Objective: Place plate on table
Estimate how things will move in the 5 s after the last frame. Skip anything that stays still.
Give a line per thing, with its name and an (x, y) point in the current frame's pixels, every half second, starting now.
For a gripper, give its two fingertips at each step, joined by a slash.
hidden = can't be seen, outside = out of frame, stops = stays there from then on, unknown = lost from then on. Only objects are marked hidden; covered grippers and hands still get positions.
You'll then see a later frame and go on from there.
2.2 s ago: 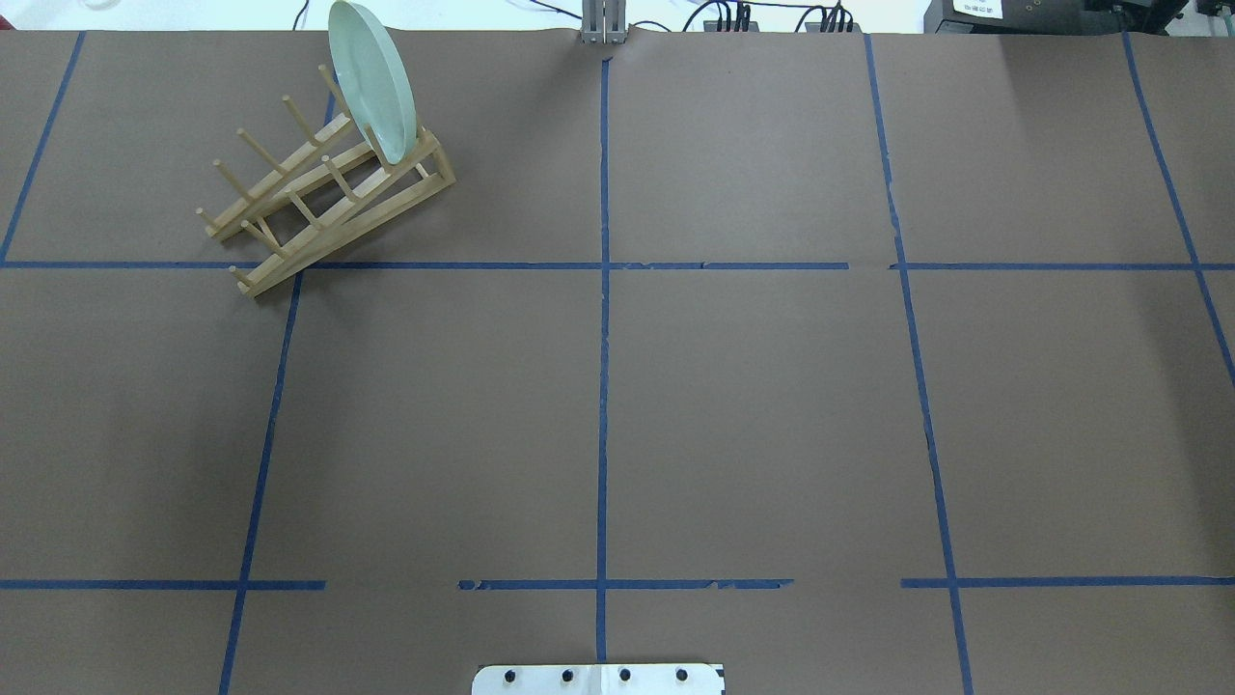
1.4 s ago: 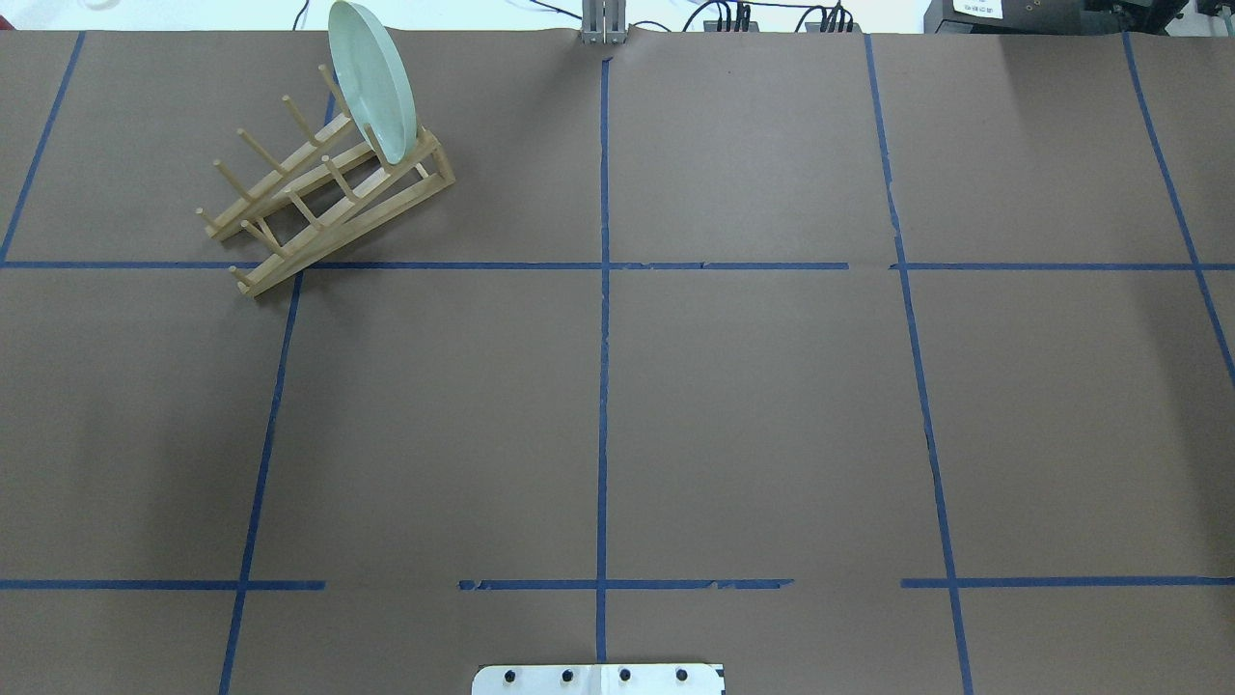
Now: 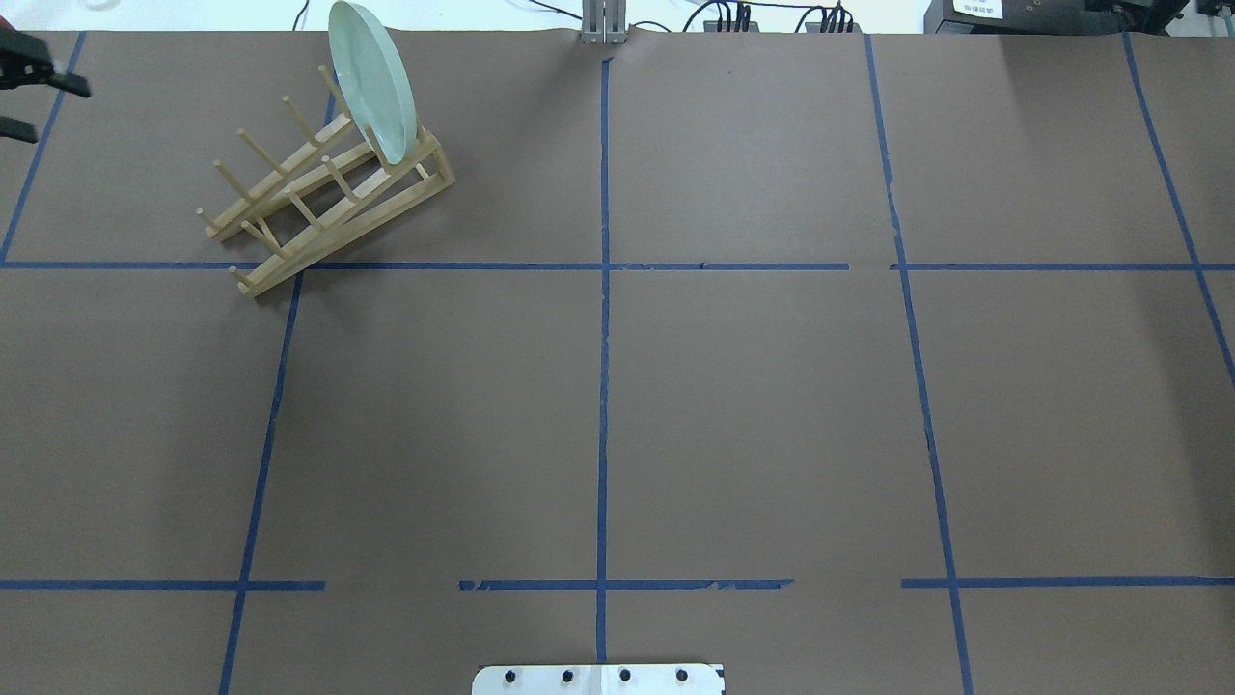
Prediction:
pale green plate: (372, 81) (372, 81) (372, 81) (372, 81) (372, 79) (383, 55) (413, 57) (443, 203) (473, 348) (462, 422) (446, 469)
black robot gripper: (89, 89)/(37, 135) (197, 76)/(153, 112) (305, 62)/(268, 89) (343, 50)/(309, 75) (362, 27)/(328, 51) (367, 8)/(342, 27) outside outside (475, 320)/(484, 328) (486, 371)/(495, 379) (480, 376)/(496, 388)

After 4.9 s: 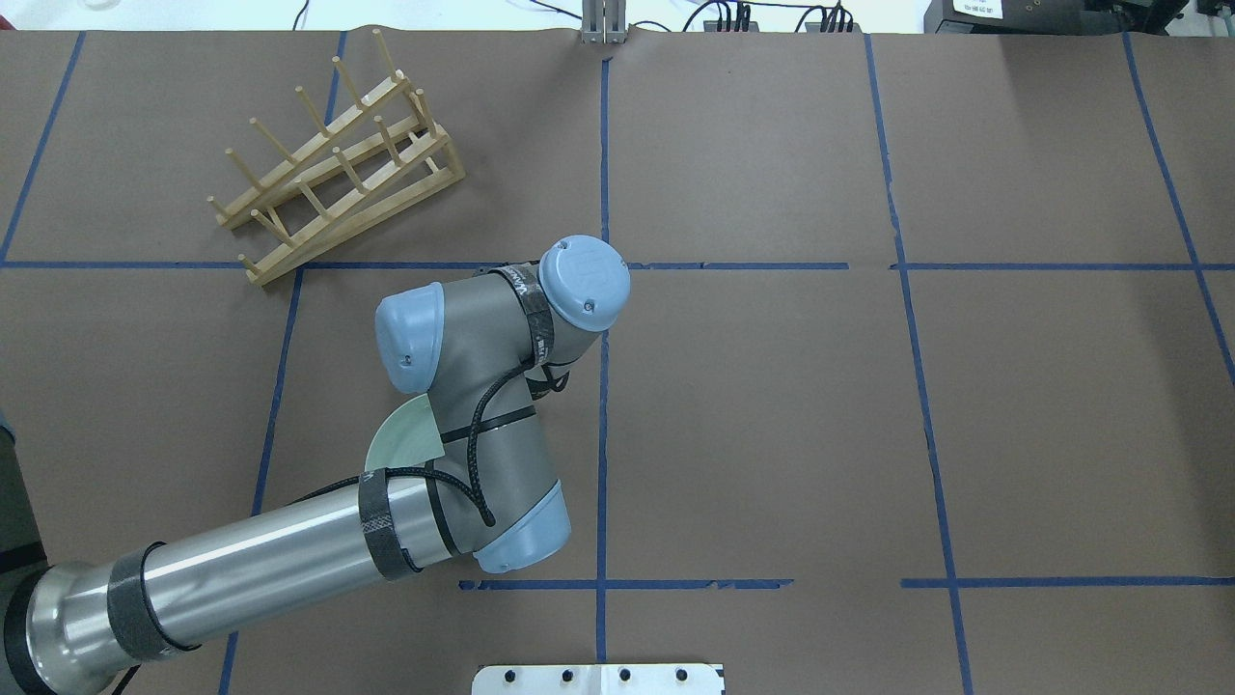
black robot gripper: (498, 421)/(506, 430) (382, 201)/(426, 221) (197, 106)/(239, 127) outside outside outside outside outside outside outside outside

